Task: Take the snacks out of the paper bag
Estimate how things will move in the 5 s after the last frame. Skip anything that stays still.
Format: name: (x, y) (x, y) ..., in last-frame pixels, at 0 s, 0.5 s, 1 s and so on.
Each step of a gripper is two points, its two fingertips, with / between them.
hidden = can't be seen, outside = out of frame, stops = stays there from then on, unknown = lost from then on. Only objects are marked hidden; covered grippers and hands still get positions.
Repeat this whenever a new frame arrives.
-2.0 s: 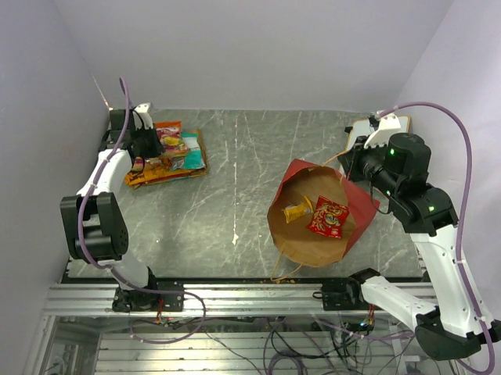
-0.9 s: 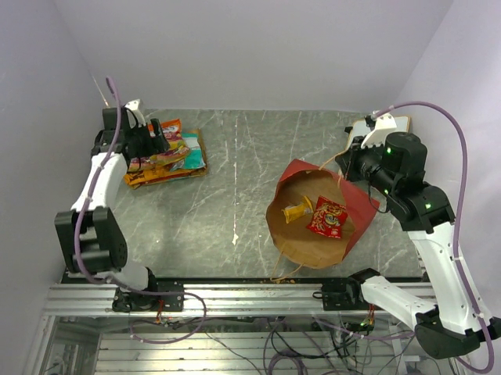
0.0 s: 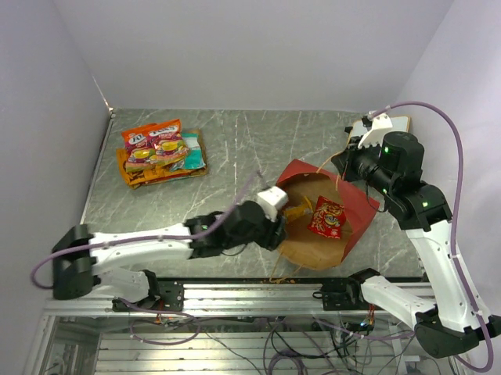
red snack packet: (328, 217) (328, 218) (328, 218) (330, 219) (331, 218) (322, 224) (318, 227) (314, 227) (297, 214) (252, 173) (185, 140)
robot's left gripper: (275, 225)/(286, 233) (312, 233)/(317, 238) (311, 225)/(322, 234) (314, 222)/(325, 231) (320, 226)/(320, 226) (309, 230)/(309, 230) (303, 232)/(303, 232) (299, 232)/(299, 232) (284, 224)/(284, 224) (243, 190)/(243, 190) (173, 148)/(173, 148)

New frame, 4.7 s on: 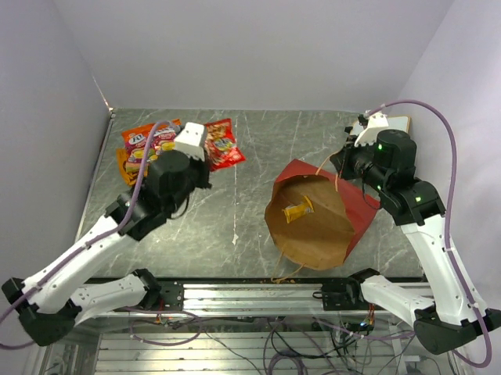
red snack packet: (222, 145) (150, 136) (140, 140) (142, 144) stops
robot's left gripper: (211, 160)/(211, 160) (136, 145)/(136, 145) (134, 150)/(134, 150) (139, 158)/(139, 158) (133, 159)/(139, 160) (126, 156)/(137, 156) (147, 145)/(159, 144) (246, 173)/(266, 177) (296, 225)/(313, 243) (294, 221)/(307, 240) (297, 198)/(310, 217)

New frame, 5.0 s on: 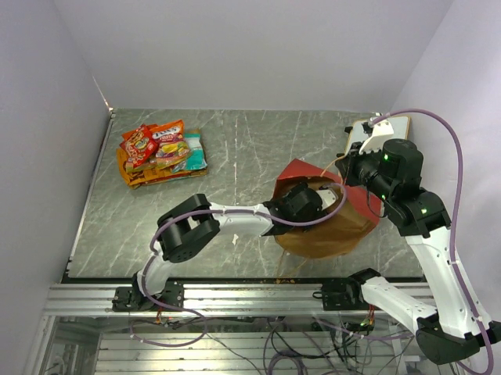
small yellow snack packet: hidden hidden hidden (311, 210) (301, 198) (261, 159) hidden hidden hidden hidden hidden
robot's left gripper: (296, 198)/(309, 216) (297, 203)/(306, 218) (294, 211)/(299, 218) (299, 216)/(302, 222) (297, 207)/(298, 208) (274, 185)/(275, 186) (195, 125)/(195, 125) (166, 127)/(166, 127) (160, 139)/(160, 139) (158, 141)/(164, 139) (154, 131)/(168, 126)

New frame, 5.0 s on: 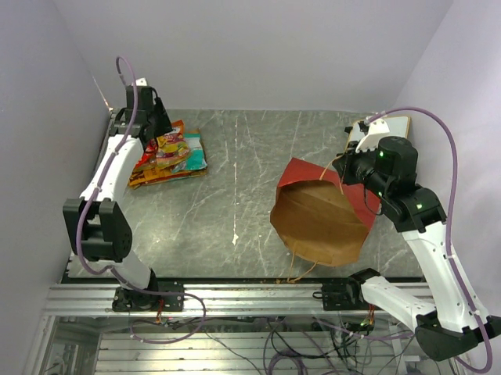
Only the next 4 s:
red paper bag: (323, 212) (312, 206) (273, 198) (302, 202) (302, 203) (302, 203) stops
robot's left gripper: (155, 131)/(169, 126) (180, 144)/(197, 139) (182, 145)/(198, 140) (180, 143)/(198, 138) (188, 140)/(205, 135) (199, 145)/(216, 140) (188, 133)/(208, 130) (137, 120)/(164, 119) (130, 129)/(159, 126)
robot's right gripper: (334, 161)/(335, 161) (314, 156)/(315, 156) (314, 142)/(314, 142) (340, 164)/(341, 164) (347, 169)/(351, 169) (337, 158)/(364, 162) (341, 133)/(370, 142) (349, 127)/(375, 130) (350, 135)/(376, 139)

